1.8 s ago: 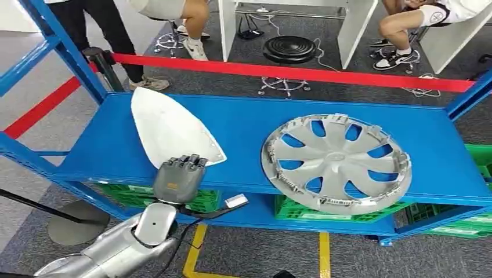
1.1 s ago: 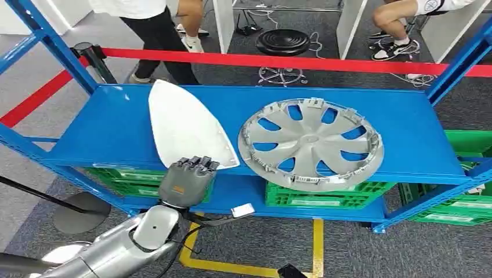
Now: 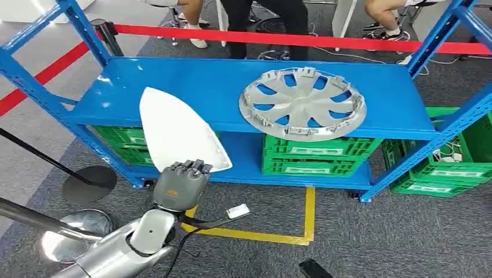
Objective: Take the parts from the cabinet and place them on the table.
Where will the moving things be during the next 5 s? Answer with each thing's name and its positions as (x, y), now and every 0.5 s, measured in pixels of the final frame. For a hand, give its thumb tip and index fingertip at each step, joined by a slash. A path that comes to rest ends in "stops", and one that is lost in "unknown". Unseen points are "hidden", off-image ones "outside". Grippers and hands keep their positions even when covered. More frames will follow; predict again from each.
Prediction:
white curved plastic cover: (179, 135) (178, 134) (163, 139) (153, 148) (142, 152) (139, 152) (133, 146) (127, 138) (122, 131) (127, 129) (136, 132)
left robot hand: (202, 171)/(209, 166) (202, 171)/(209, 166) (188, 176)/(194, 171) (177, 184)/(183, 180) (167, 187)/(173, 182) (164, 187)/(170, 183) (161, 181)/(166, 176) (157, 174)/(161, 168) (155, 168)/(158, 161) (160, 166)/(163, 160) (165, 168)/(166, 161)

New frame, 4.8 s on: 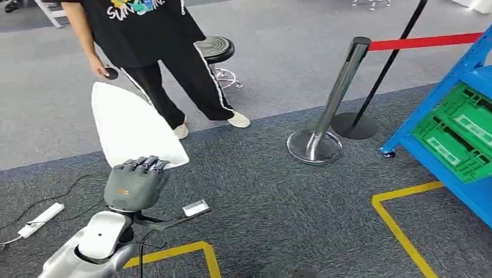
white curved plastic cover: (134, 131) (139, 134) (145, 137) (142, 137) (141, 137) (141, 139) (140, 141) (138, 141) (145, 140) (159, 140) (164, 143)
left robot hand: (165, 168)/(167, 162) (167, 167)/(165, 160) (171, 168)/(168, 160) (169, 168)/(165, 160) (168, 168)/(164, 161) (167, 169)/(164, 161) (166, 170)/(163, 163) (165, 171)/(163, 163) (171, 171)/(168, 164) (180, 176)/(176, 167) (182, 179)/(179, 170)

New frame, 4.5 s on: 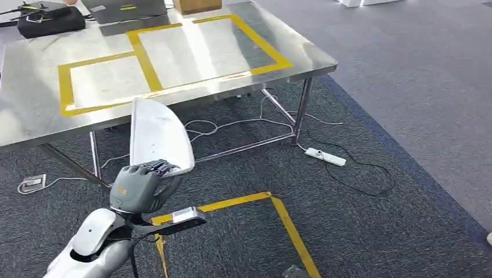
white curved plastic cover: (159, 140) (164, 143) (169, 145) (172, 149) (168, 155) (165, 158) (163, 158) (161, 156) (161, 148) (171, 147) (194, 140)
left robot hand: (180, 176)/(176, 167) (182, 179)/(179, 170) (184, 182)/(182, 172) (185, 186)/(183, 176) (181, 192)/(179, 184) (177, 196)/(175, 188) (174, 198)/(173, 189) (171, 196)/(170, 188) (173, 188)/(172, 179) (181, 187)/(181, 177) (204, 177)/(204, 166)

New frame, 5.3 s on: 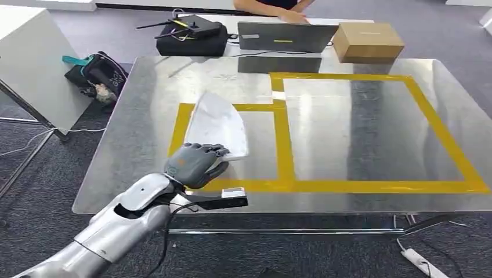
white curved plastic cover: (216, 129) (222, 125) (221, 151) (207, 149) (211, 136) (221, 118) (218, 101) (234, 83) (222, 71) (230, 60) (229, 53)
left robot hand: (227, 164)/(228, 151) (230, 160)/(237, 146) (229, 163)/(218, 121) (220, 158)/(206, 122) (208, 157)/(192, 124) (201, 159)/(184, 126) (197, 158)/(180, 127) (193, 164)/(177, 133) (177, 177)/(159, 148) (142, 210)/(119, 184) (123, 248)/(101, 226)

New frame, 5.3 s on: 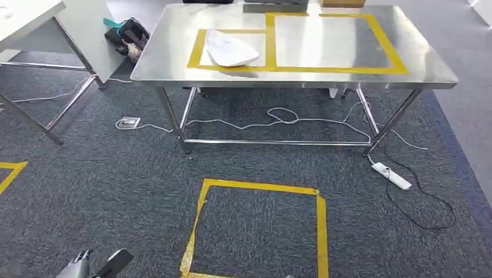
white curved plastic cover: (228, 49) (265, 47) (306, 45) (364, 51) (430, 64) (475, 77) hidden hidden hidden hidden hidden

